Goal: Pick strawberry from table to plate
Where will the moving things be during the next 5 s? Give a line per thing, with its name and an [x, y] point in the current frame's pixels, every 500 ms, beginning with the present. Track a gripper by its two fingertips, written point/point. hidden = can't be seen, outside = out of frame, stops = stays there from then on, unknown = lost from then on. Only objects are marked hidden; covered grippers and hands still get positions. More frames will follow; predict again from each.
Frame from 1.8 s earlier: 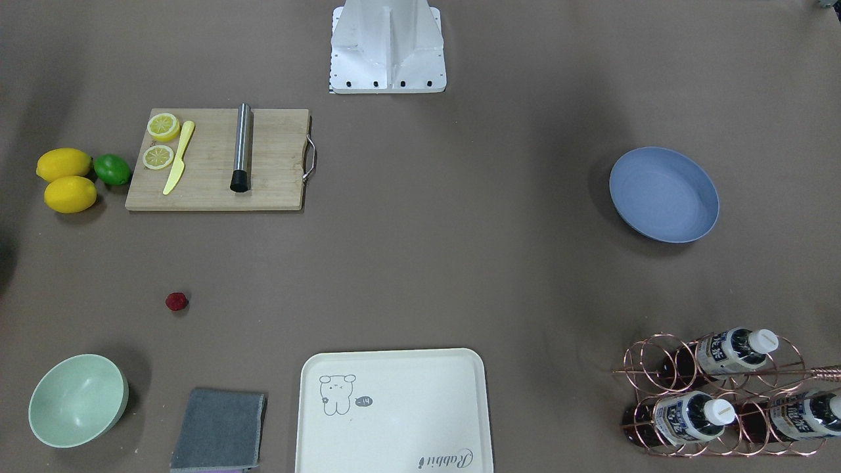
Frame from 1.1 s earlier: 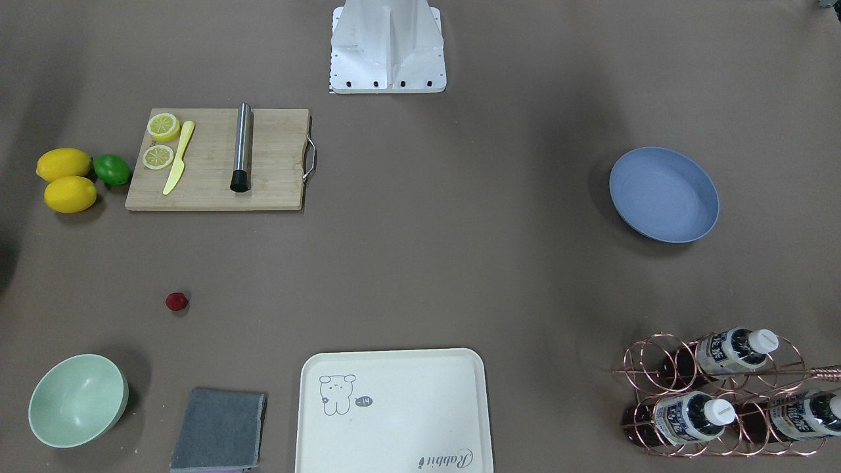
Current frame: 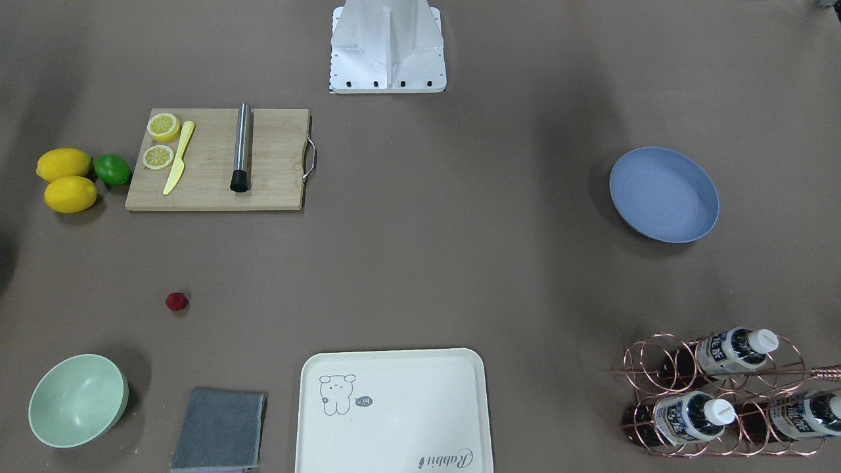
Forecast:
blue plate: [664, 194] [664, 194] [664, 194] [664, 194] [657, 194] [645, 194] [570, 203] [500, 210] [451, 207] [402, 205] [376, 205]
robot's left gripper: outside outside outside/[813, 128] [787, 186]/[743, 176] [726, 209]/[689, 200] [697, 205]/[685, 202] [658, 202]/[657, 201] [544, 217]/[543, 217] [456, 213]/[455, 213] [432, 204]/[430, 204] [433, 204]/[431, 204]
robot's right gripper: outside outside outside outside outside outside outside outside outside [120, 263]/[68, 272] [187, 294]/[139, 301]

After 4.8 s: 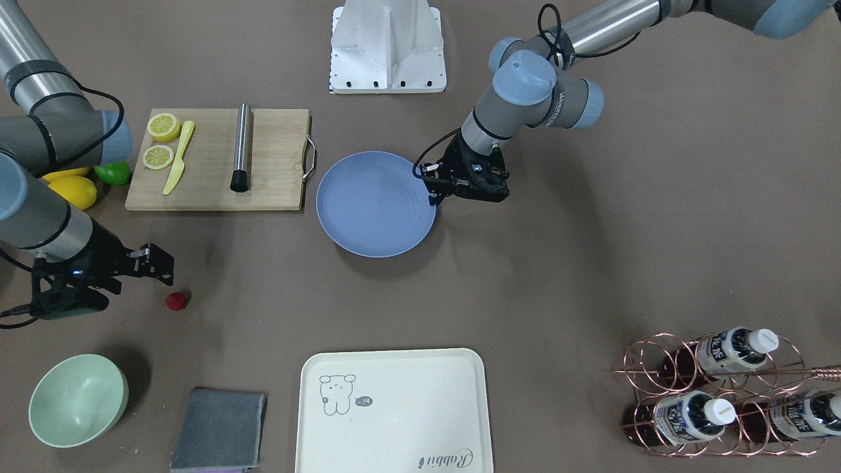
red strawberry: [176, 302] [176, 302] [176, 302] [205, 286] [258, 257] [311, 227] [358, 218] [371, 217] stops
robot's left gripper: [432, 204]/[431, 204] [442, 204]/[422, 201] [453, 201]/[416, 196] [456, 199]/[419, 193] [505, 207]/[468, 201] [617, 229]/[578, 219] [666, 228]/[625, 217] [676, 215]/[633, 205] [781, 192]/[724, 181] outside outside
robot's right gripper: [168, 281]/[119, 289] [192, 298]/[147, 305] [191, 297]/[162, 302] [189, 300]/[168, 304] [238, 282]/[222, 285] [349, 216]/[334, 218] [389, 207]/[369, 208] [364, 192]/[315, 192] [185, 196]/[124, 203] outside outside

